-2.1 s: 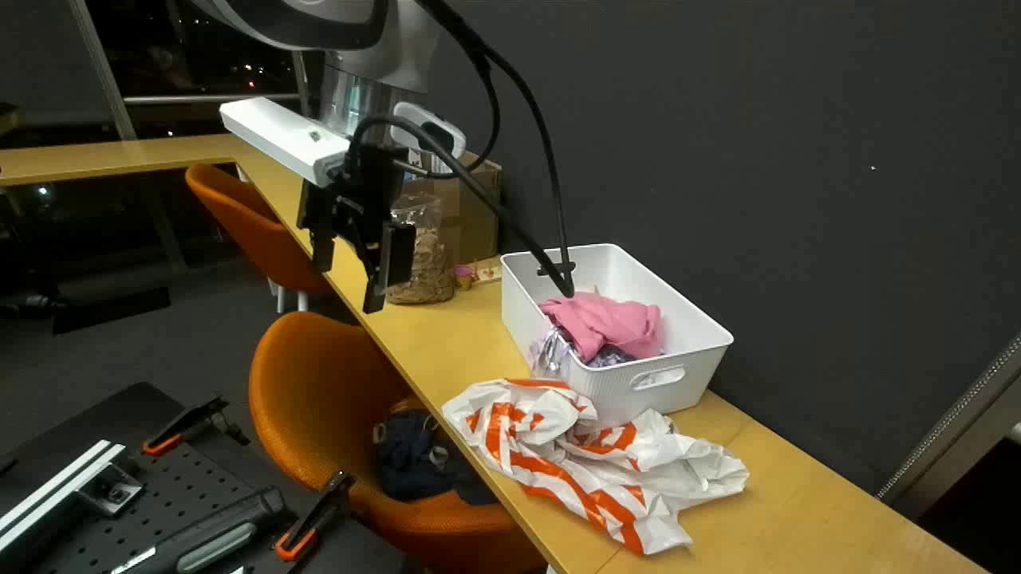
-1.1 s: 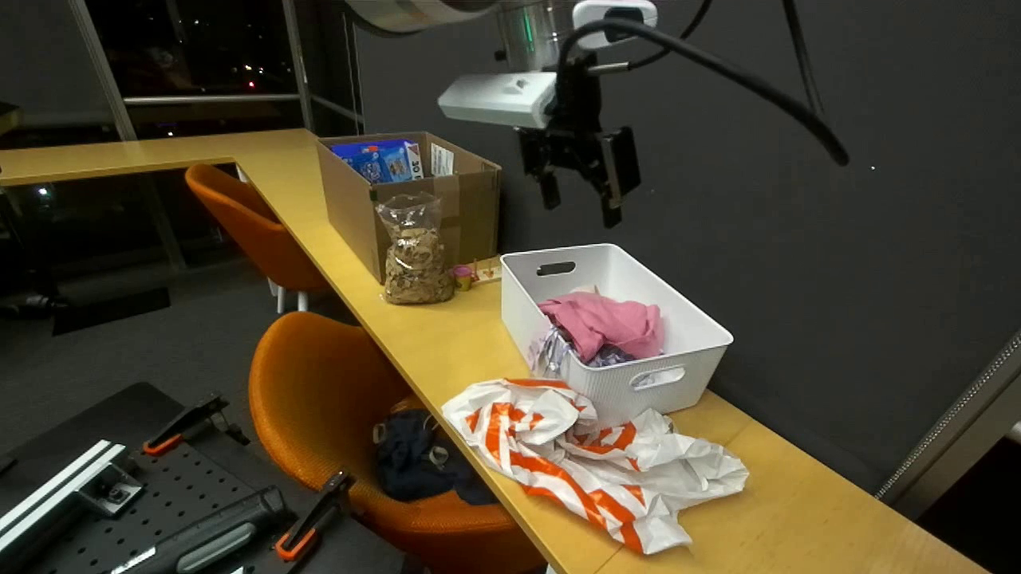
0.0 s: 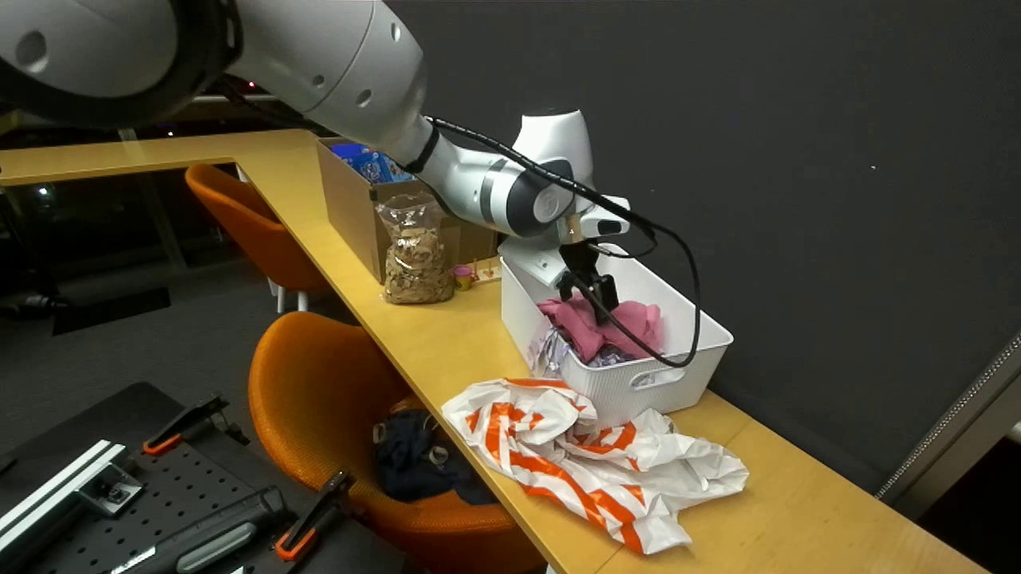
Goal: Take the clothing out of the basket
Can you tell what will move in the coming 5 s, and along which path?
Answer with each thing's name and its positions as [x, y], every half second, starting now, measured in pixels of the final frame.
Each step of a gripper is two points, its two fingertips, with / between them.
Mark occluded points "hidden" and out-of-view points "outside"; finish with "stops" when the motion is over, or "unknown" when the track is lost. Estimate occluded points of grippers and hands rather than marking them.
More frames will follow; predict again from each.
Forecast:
pink garment: [606, 325] [608, 330] [611, 332] [604, 327] [579, 301] [485, 267] [438, 284] [392, 301] [419, 305] [350, 331] [301, 334]
gripper: [601, 323]/[568, 301] [592, 346]/[567, 325] [589, 350]/[582, 343] [605, 325]/[603, 323] [572, 262]/[570, 260] [432, 213]/[430, 212] [290, 230]/[287, 230] [317, 247]/[315, 248] [395, 229]/[392, 231] [316, 252]/[313, 252] [261, 264]/[257, 265]

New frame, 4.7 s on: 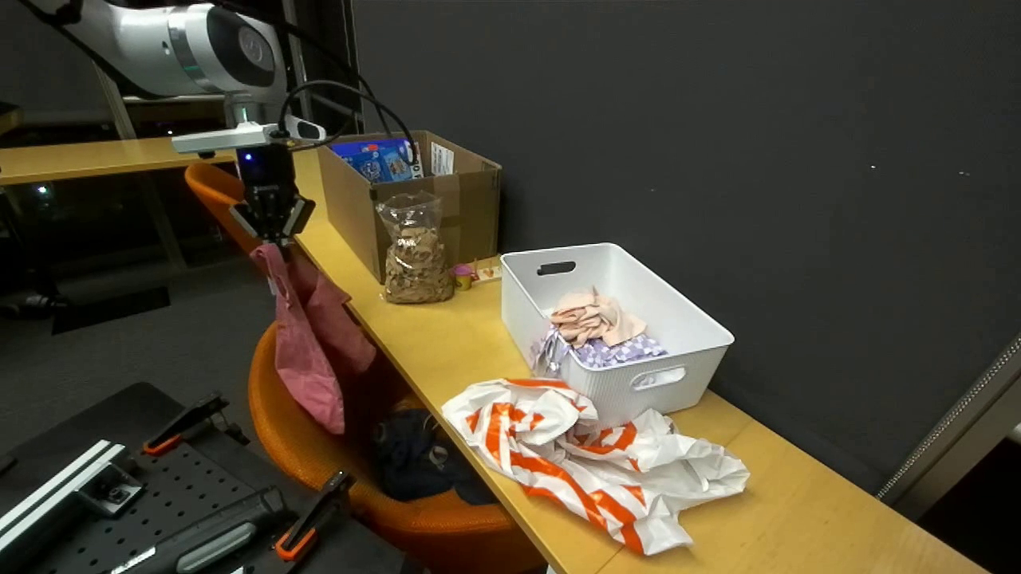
pink garment: [314, 333] [289, 335] [277, 347] [296, 365] stops
gripper: [287, 261]/[283, 261] [242, 270]/[238, 270] [217, 297]/[202, 297] [251, 272]/[203, 271] [379, 221]/[325, 220] [544, 190]/[490, 189] [627, 211]/[581, 204] [632, 279]/[596, 264] [620, 324]/[587, 307] [606, 345]/[581, 329] [600, 342]/[593, 336]

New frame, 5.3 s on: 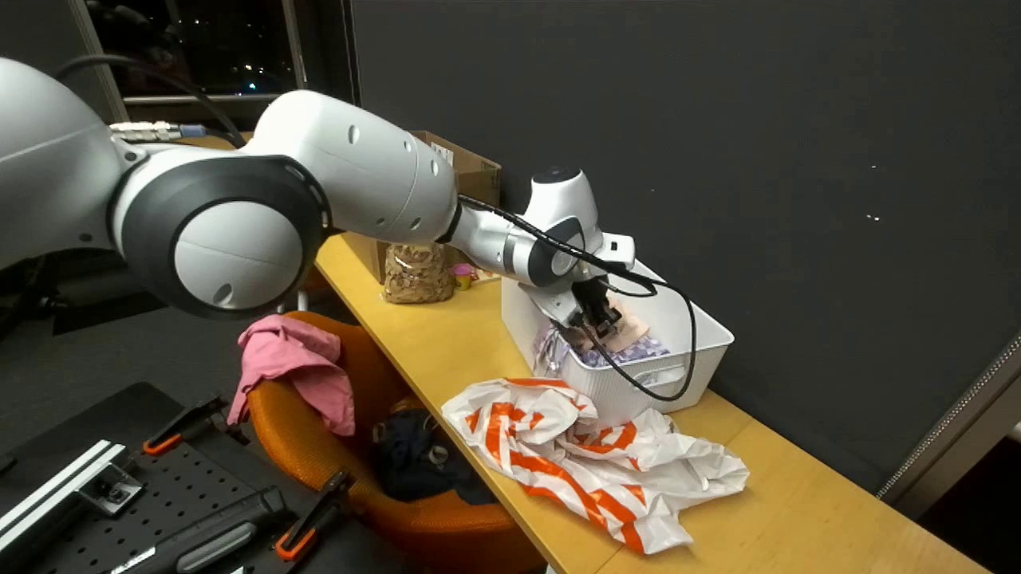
pale peach garment: [600, 324] [555, 299] [510, 274] [444, 252] [330, 318] [227, 384] stops
gripper: [602, 335]/[599, 333] [617, 300]/[615, 298] [587, 233]/[585, 231] [450, 192]/[448, 192] [274, 209]/[273, 210] [203, 258]/[193, 262] [340, 219]/[318, 229] [517, 178]/[484, 178] [644, 202]/[606, 182] [632, 282]/[603, 254] [611, 327]/[586, 298]

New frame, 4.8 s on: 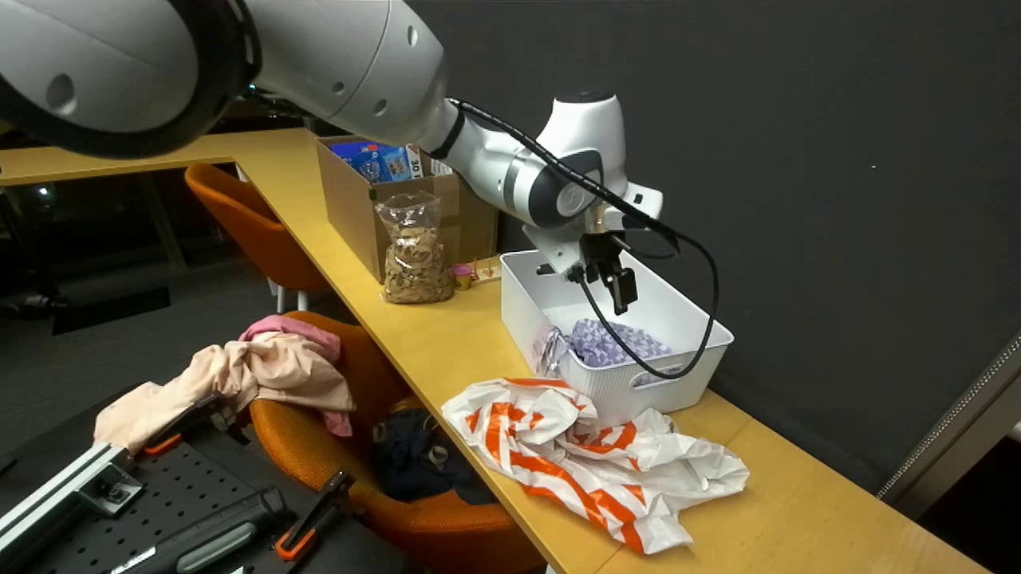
purple checkered garment: [605, 346] [605, 346] [605, 347] [605, 348] [605, 347] [606, 330] [568, 307] [500, 297] [419, 313] [342, 344] [276, 371]
gripper: [621, 311]/[594, 283] [601, 349]/[577, 319] [604, 370]/[582, 341] [599, 371]/[590, 359] [603, 343]/[602, 342] [607, 287]/[607, 286] [536, 253]/[535, 253] [432, 251]/[431, 250] [301, 254]/[300, 254] [150, 262]/[145, 263] [155, 227]/[132, 233]

